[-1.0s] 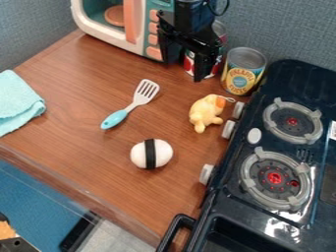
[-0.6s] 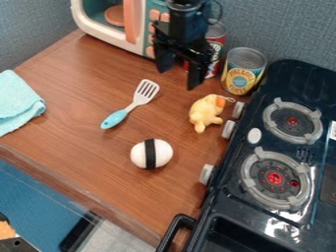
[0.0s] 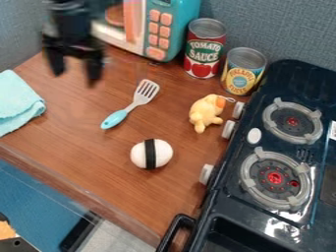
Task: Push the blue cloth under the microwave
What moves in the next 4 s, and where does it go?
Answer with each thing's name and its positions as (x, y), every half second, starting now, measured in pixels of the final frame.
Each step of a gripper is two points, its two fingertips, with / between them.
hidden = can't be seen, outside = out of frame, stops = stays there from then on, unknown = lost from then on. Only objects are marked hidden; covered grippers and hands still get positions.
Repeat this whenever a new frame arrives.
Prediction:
light blue cloth: (12, 102) (12, 102) (14, 100) (18, 94) (41, 78) (72, 60) (84, 55) (90, 55) (95, 55)
black robot gripper: (58, 75)/(92, 86) (0, 89)/(25, 100) (0, 100)/(8, 108) (0, 100)/(18, 106) (17, 84)/(48, 88) (54, 64)/(82, 67) (70, 52)/(97, 55) (73, 37)/(103, 40) (70, 26)/(100, 29)

